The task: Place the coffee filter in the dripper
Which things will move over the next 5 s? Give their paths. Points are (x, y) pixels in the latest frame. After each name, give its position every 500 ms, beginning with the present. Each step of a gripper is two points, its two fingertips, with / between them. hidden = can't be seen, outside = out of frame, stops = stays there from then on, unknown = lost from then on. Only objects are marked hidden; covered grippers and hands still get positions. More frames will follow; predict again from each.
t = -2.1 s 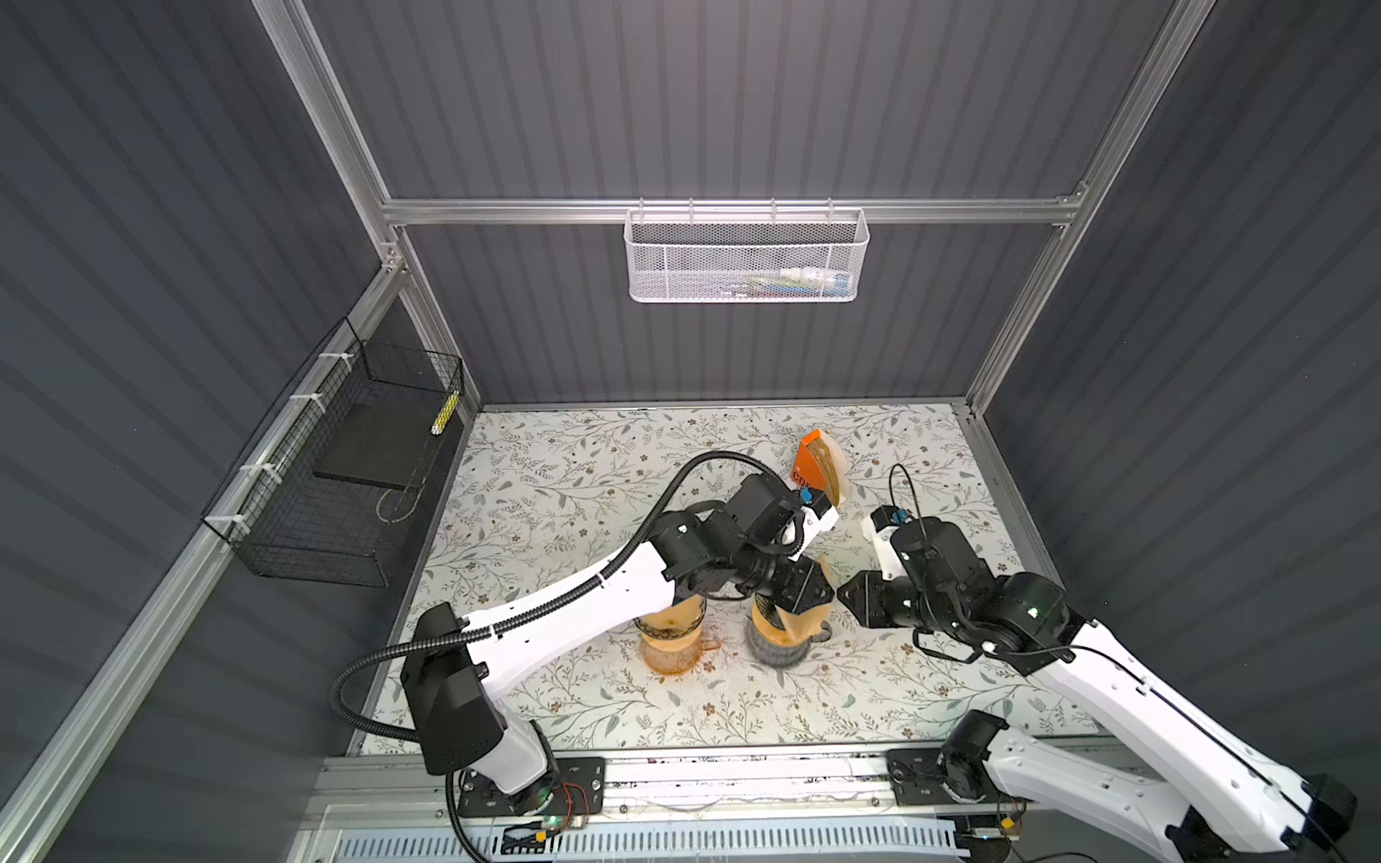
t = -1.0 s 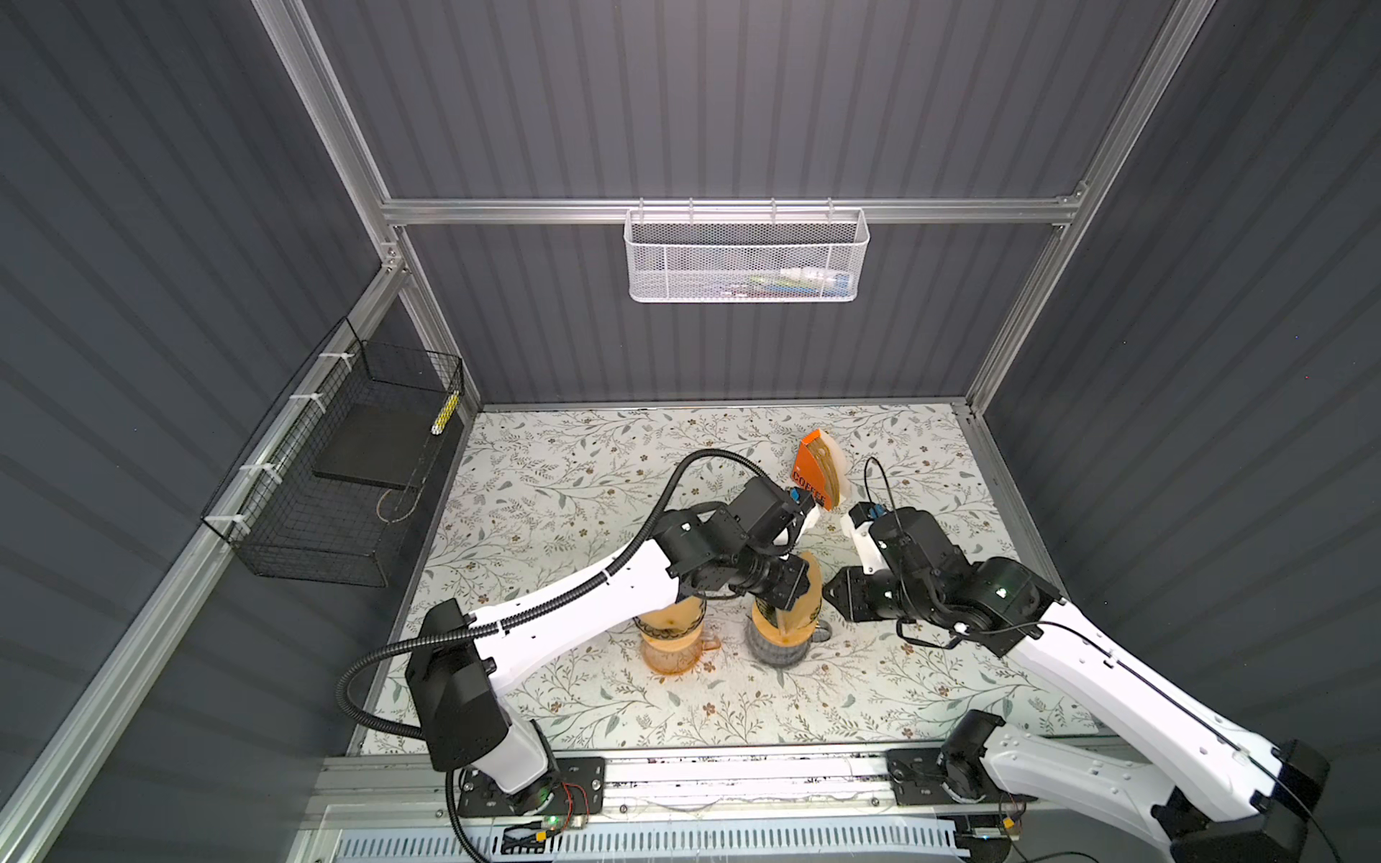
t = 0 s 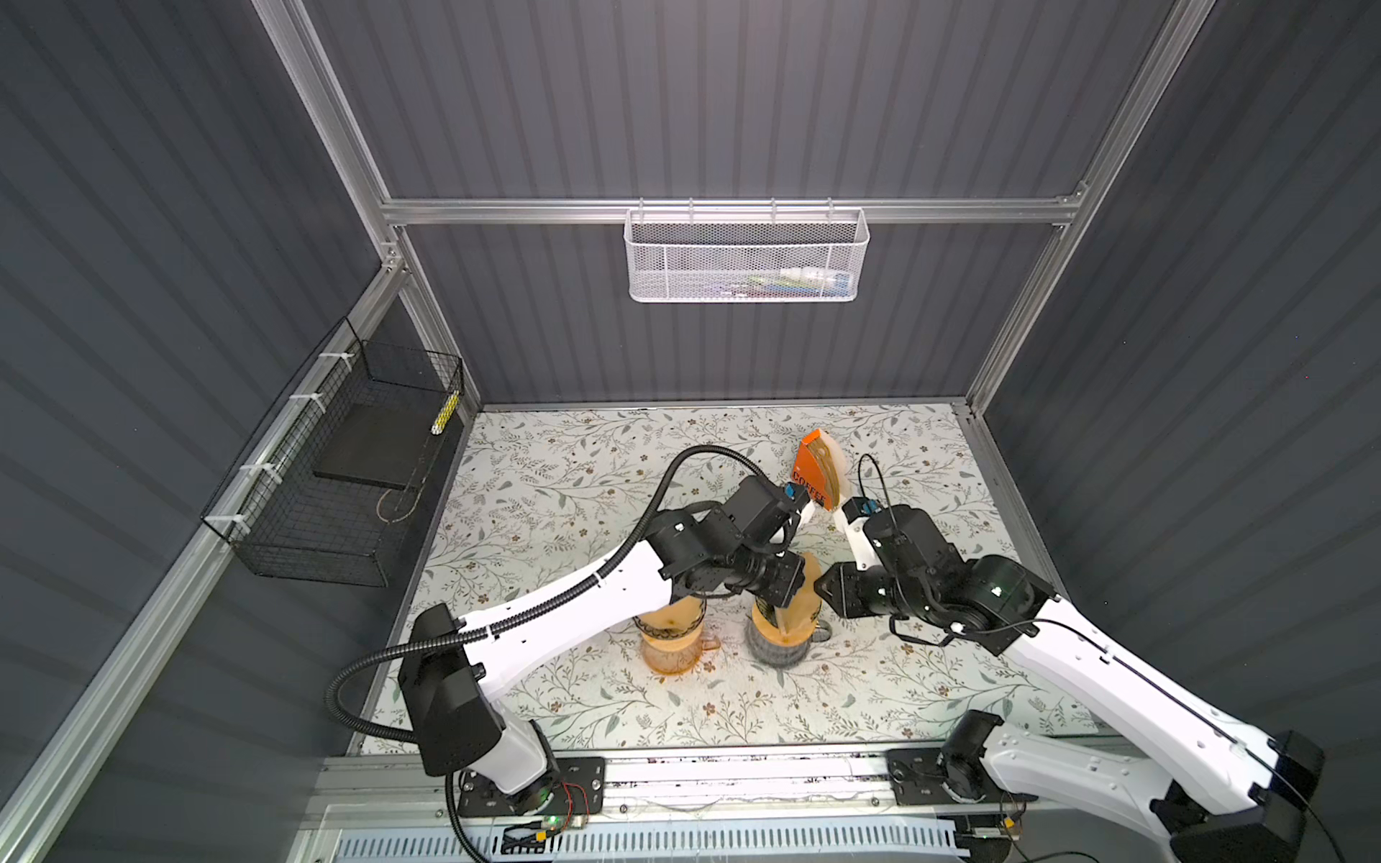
robot's left gripper: (796, 575)/(803, 579) (789, 578)/(795, 581) (779, 586)/(785, 589) (776, 587)/(782, 591) (769, 572)/(775, 575) (772, 575)/(778, 578) (770, 582)/(775, 584) stops

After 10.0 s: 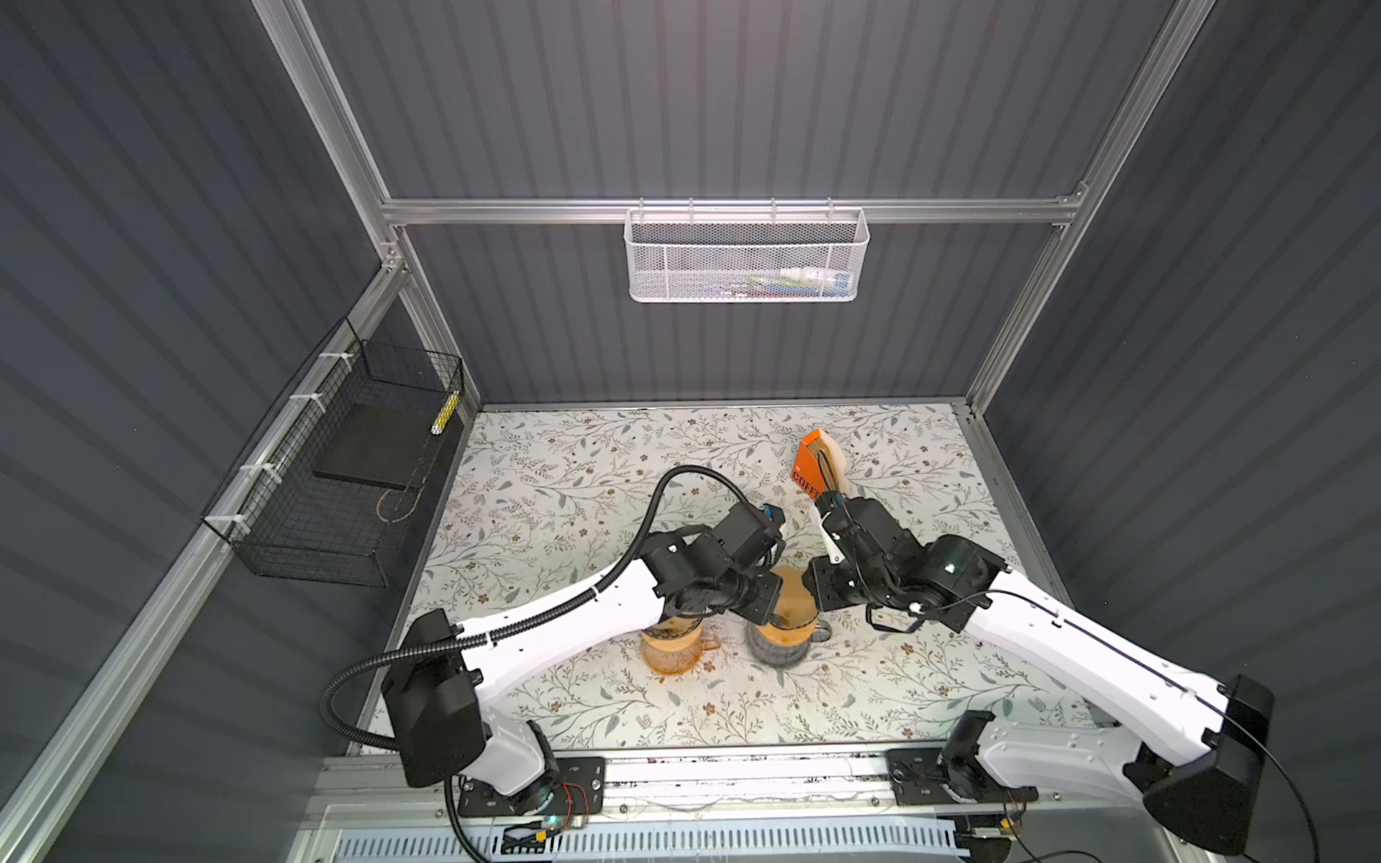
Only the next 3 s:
robot's left gripper: (768, 589)/(773, 592) (764, 570)/(776, 576) (656, 493)/(714, 496) (544, 509)/(598, 495) (524, 522)/(575, 511) stops
robot's right gripper: (804, 581)/(816, 578) (807, 573)/(821, 570) (840, 527)/(897, 526) (889, 513)/(946, 522) (908, 518)/(964, 530) (908, 516)/(962, 527) (905, 511)/(957, 519)

